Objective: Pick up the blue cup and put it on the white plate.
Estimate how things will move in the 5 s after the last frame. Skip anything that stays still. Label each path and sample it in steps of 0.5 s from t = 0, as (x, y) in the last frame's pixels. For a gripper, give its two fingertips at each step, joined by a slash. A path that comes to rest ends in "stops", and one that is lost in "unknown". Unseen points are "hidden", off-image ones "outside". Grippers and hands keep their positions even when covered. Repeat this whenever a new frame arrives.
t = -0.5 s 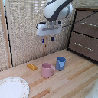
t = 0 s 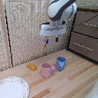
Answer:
blue cup: (61, 64) (61, 64) (61, 64) (61, 64) (61, 64) (61, 64) (60, 64) (60, 63) (60, 58) (58, 50) (50, 47)
gripper: (57, 41)/(48, 42) (66, 44)/(57, 45) (72, 46)/(63, 47) (72, 52)/(63, 52) (73, 59)/(64, 59) (69, 63)/(60, 63) (69, 63)/(61, 63) (66, 63)/(64, 63) (65, 58)/(65, 58) (64, 49)/(63, 49) (56, 44)/(56, 44)

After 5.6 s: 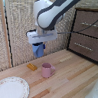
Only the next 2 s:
blue cup: (38, 50) (28, 56) (15, 65) (6, 76) (7, 86)
gripper: (44, 48)/(43, 48) (34, 53)/(33, 54) (21, 61)/(20, 61) (9, 74)/(8, 74) (9, 84)/(9, 84)

